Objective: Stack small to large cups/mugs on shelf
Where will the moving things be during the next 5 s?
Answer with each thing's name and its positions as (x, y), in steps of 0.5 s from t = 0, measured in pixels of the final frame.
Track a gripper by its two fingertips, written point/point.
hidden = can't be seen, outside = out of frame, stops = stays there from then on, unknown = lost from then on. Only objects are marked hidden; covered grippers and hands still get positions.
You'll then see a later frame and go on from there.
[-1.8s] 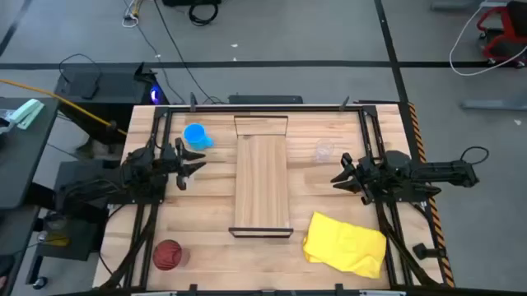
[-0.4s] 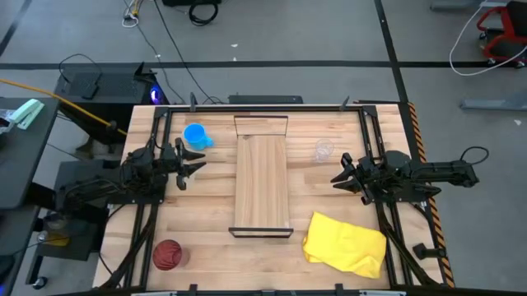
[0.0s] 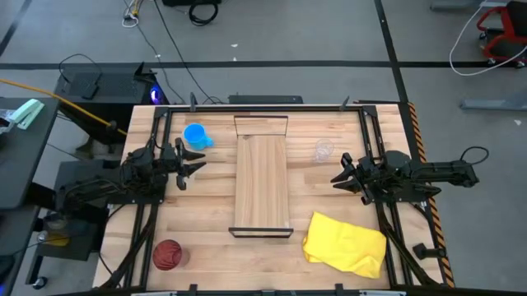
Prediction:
robot's left gripper: (205, 156)/(206, 163) (205, 156)/(206, 163) (205, 155)/(204, 157) (197, 140)/(195, 140) (172, 125)/(168, 127) (158, 120)/(155, 124) (184, 124)/(186, 127) (187, 127)/(188, 130) (187, 130)/(189, 133) stops
robot's right gripper: (333, 186)/(331, 181) (333, 186)/(331, 181) (333, 186)/(331, 181) (346, 172)/(343, 167) (369, 132)/(366, 129) (361, 118)/(362, 116) (364, 123)/(369, 121) (359, 126)/(363, 124) (348, 123)/(353, 122) (338, 140)/(342, 139) (330, 147)/(335, 146)

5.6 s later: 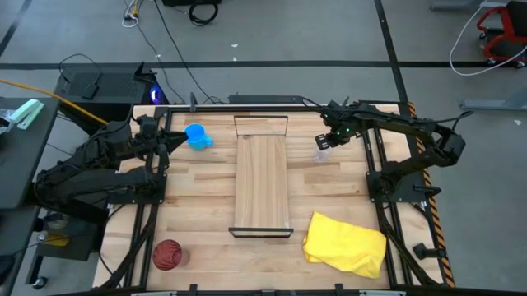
clear plastic cup: (324, 150) (323, 150) (316, 147) (296, 149) (279, 154) (267, 156) (260, 152) stops
robot's left gripper: (188, 134)/(189, 136) (188, 134)/(189, 136) (188, 134)/(189, 136) (187, 133)/(189, 135) (187, 132)/(189, 134) (194, 137)/(196, 140) (199, 136)/(201, 138) stops
robot's right gripper: (329, 145)/(332, 144) (330, 143)/(330, 142) (329, 139)/(329, 139) (309, 144)/(309, 144) (294, 145)/(294, 145) (277, 145)/(277, 145) (274, 146)/(274, 146) (274, 146)/(274, 146) (274, 146)/(274, 146) (273, 145)/(276, 145) (270, 144)/(274, 143)

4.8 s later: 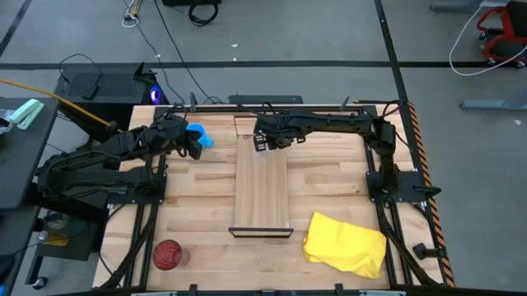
robot's left gripper: (199, 132)/(202, 134) (216, 141)/(218, 142) (237, 152)/(238, 154) (250, 156)/(252, 157) (251, 156)/(252, 157) (249, 151)/(250, 152) (251, 152)/(252, 153) (226, 133)/(227, 133) (184, 119)/(185, 119) (177, 125)/(182, 125) (184, 130)/(191, 130)
robot's right gripper: (272, 145)/(276, 145) (276, 138)/(280, 136) (289, 148)/(291, 147) (281, 145)/(281, 145) (275, 145)/(275, 145) (273, 151)/(273, 150) (274, 153)/(274, 152) (283, 146)/(283, 146) (296, 144)/(296, 144) (303, 153)/(304, 152) (302, 159)/(304, 157)

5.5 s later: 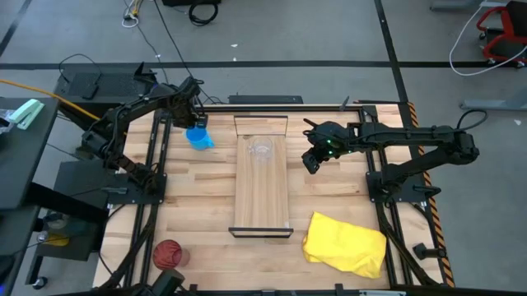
blue plastic mug: (198, 136) (201, 143) (201, 154) (199, 173) (202, 182) (209, 184) stops
robot's left gripper: (188, 128)/(191, 128) (191, 129)/(191, 129) (196, 138)/(196, 138) (198, 162)/(198, 162) (206, 169)/(206, 169) (213, 170)/(213, 170) (215, 167)/(215, 170) (199, 156)/(202, 160) (193, 169)/(195, 169) (201, 184)/(203, 184) (197, 183)/(202, 181)
robot's right gripper: (302, 158)/(304, 156) (302, 158)/(304, 156) (302, 158)/(304, 156) (302, 159)/(303, 157) (302, 161)/(303, 159) (303, 163)/(304, 161) (303, 163)/(304, 161) (303, 163)/(304, 161) (307, 165)/(309, 163) stops

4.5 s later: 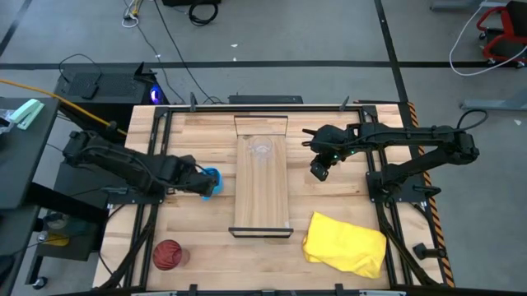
blue plastic mug: (210, 183) (210, 183) (210, 183) (211, 181) (215, 179) (219, 173) (221, 163) (231, 164) (245, 174) (254, 177) (257, 176)
robot's left gripper: (201, 184)/(203, 184) (197, 183)/(202, 181) (195, 183)/(201, 180) (199, 179)/(202, 178) (202, 174)/(203, 174) (213, 168)/(213, 168) (209, 150)/(209, 150) (225, 151)/(225, 151) (248, 163)/(248, 163) (256, 163)/(256, 163) (259, 164)/(259, 164)

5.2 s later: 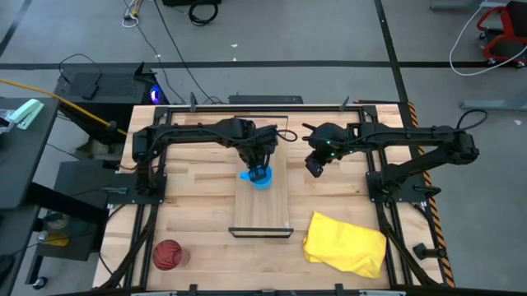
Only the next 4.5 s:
robot's left gripper: (258, 163)/(258, 164) (256, 164)/(257, 165) (257, 163)/(258, 166) (261, 151)/(263, 157) (222, 156)/(224, 160) (226, 171)/(228, 173) (235, 177)/(236, 178) (239, 176)/(241, 177) (241, 176)/(243, 177) (230, 176)/(231, 178)
robot's right gripper: (305, 161)/(307, 159) (304, 161)/(306, 159) (304, 161)/(306, 159) (304, 161)/(306, 159) (307, 167)/(308, 165) (301, 168)/(302, 166) (284, 178)/(285, 176) (277, 178)/(278, 176) (277, 174)/(278, 172) (281, 174)/(282, 172)

